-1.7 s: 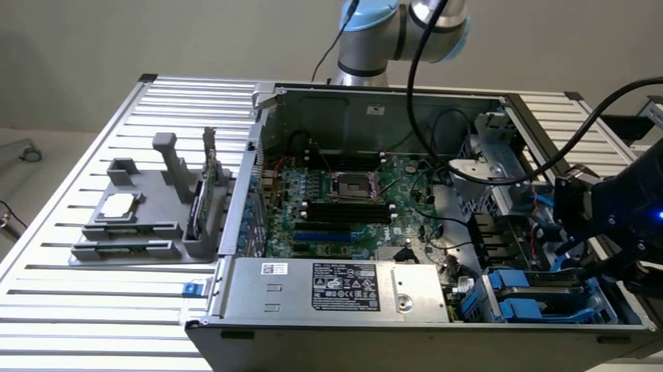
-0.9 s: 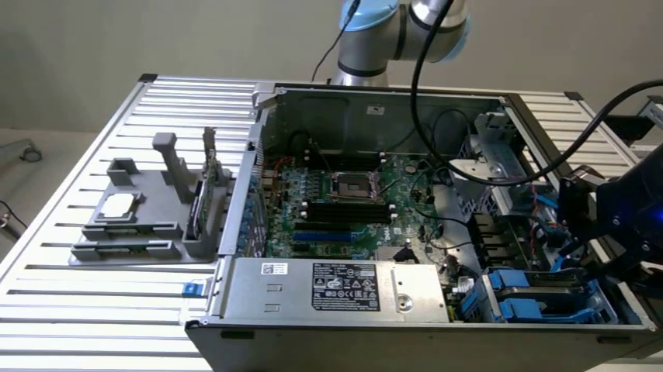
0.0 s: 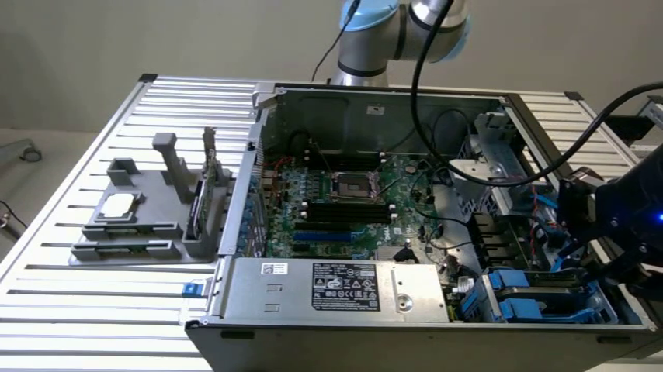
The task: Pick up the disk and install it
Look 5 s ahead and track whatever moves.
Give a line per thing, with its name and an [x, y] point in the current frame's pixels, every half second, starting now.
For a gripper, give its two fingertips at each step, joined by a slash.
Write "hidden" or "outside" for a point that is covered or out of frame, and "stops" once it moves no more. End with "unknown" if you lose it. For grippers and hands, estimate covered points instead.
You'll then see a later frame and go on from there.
dark disk drive: [554, 259] [552, 258] [550, 255] [551, 254] [550, 254] [548, 254] [546, 254] [544, 253] [542, 253] stops
gripper: [585, 278]/[565, 257] [583, 277]/[563, 256] [580, 273]/[561, 252] [583, 273]/[563, 252] [583, 273]/[563, 252] [579, 272]/[560, 251] [575, 269]/[559, 252] [569, 268]/[557, 254] [562, 264]/[557, 258] [559, 263]/[554, 258] [557, 262]/[553, 257]

